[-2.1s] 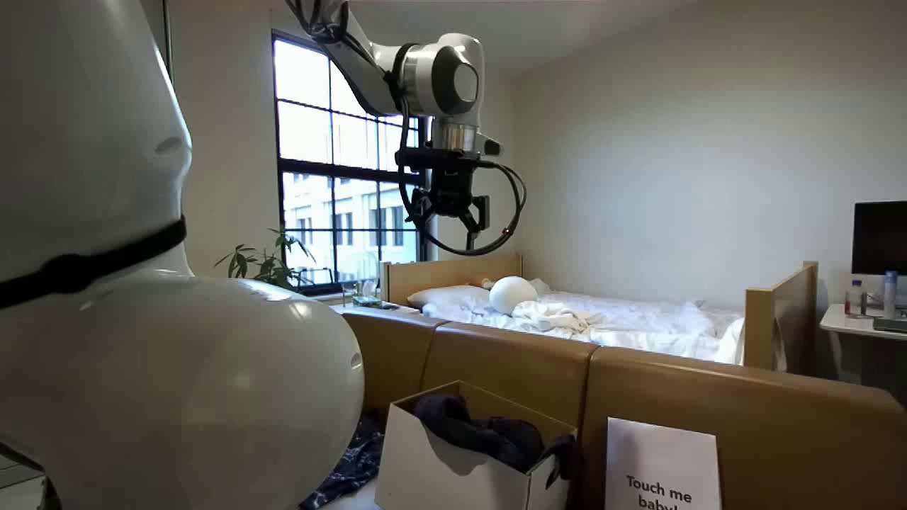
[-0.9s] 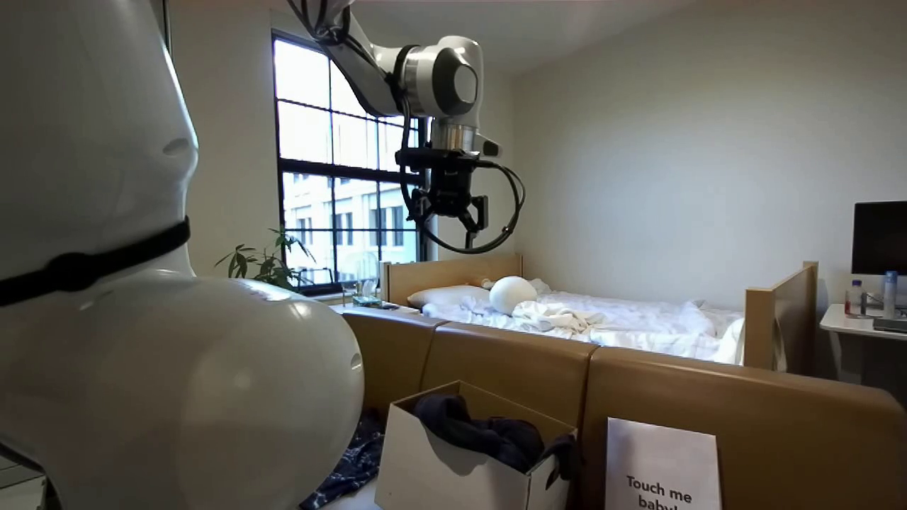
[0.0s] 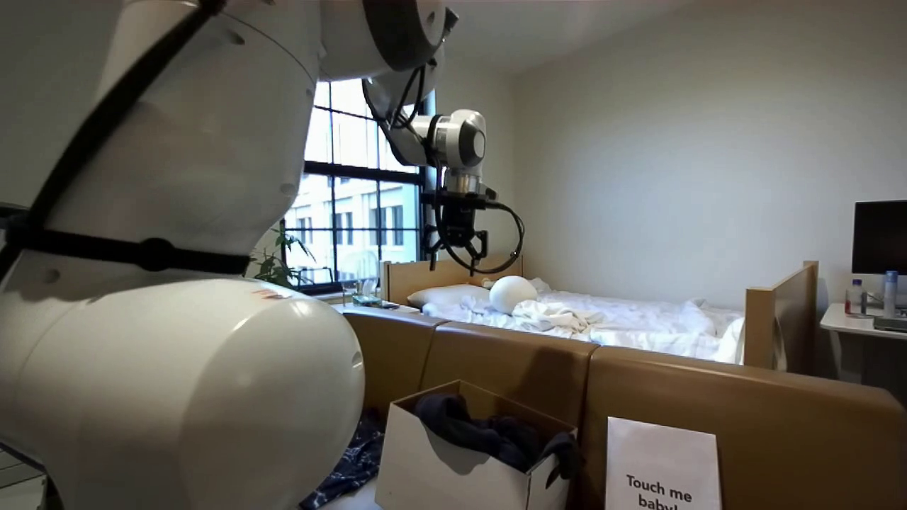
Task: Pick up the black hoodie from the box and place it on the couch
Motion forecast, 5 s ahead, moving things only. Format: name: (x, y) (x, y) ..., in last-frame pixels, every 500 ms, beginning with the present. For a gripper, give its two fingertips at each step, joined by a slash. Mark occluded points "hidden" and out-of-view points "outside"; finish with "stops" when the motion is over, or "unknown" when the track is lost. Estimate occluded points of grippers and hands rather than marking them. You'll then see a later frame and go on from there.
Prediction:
black hoodie: (488, 441) (488, 441) (488, 441) (488, 441) (488, 441) (488, 441) (488, 441) (487, 440) (484, 436) (477, 427) (471, 417)
gripper: (471, 277)/(434, 272) (477, 333)/(444, 326) (473, 341)/(441, 334) (477, 385)/(445, 375) (467, 401)/(435, 390) (459, 424)/(427, 410) (448, 419)/(428, 411) (435, 411)/(431, 409) (428, 414)/(426, 412) (411, 382)/(408, 380) (405, 359)/(402, 357)

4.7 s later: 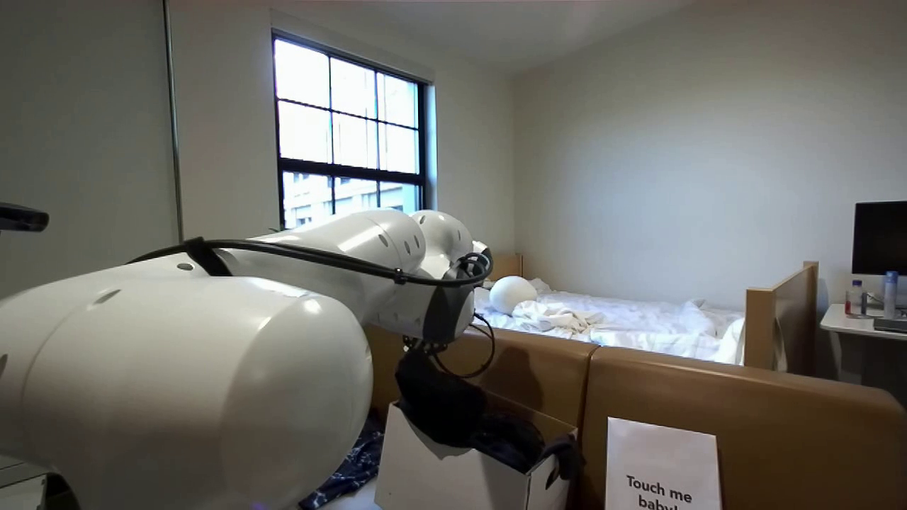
black hoodie: (472, 421) (471, 414) (472, 401) (474, 388) (476, 377) (480, 372) (485, 366) (500, 356) (536, 335) (573, 314) (626, 304)
gripper: (405, 368)/(403, 366) (407, 354)/(405, 352) (415, 338)/(412, 337) (421, 302)/(419, 301) (433, 267)/(430, 267) (440, 254)/(437, 253) (454, 261)/(451, 261) (480, 219)/(477, 219) (508, 147)/(505, 148) (574, 93)/(570, 94) (637, 60)/(634, 62)

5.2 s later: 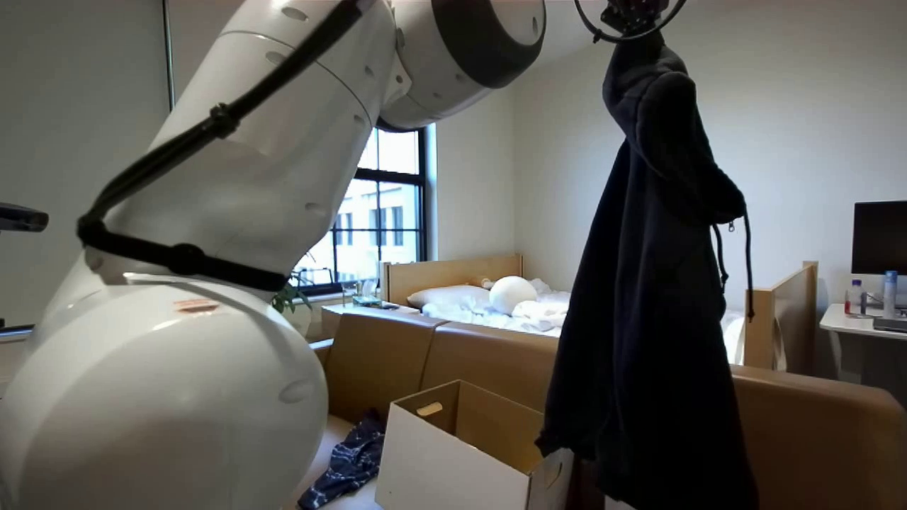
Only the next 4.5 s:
black hoodie: (653, 303) (693, 288) (730, 361) (702, 440) (677, 509) stops
gripper: (658, 47)/(654, 49) (697, 14)/(694, 16) outside/(708, 1) outside outside/(688, 2) (714, 53)/(665, 71) (698, 120)/(645, 134) (682, 185)/(632, 192) (680, 216)/(631, 221) (680, 219)/(631, 224)

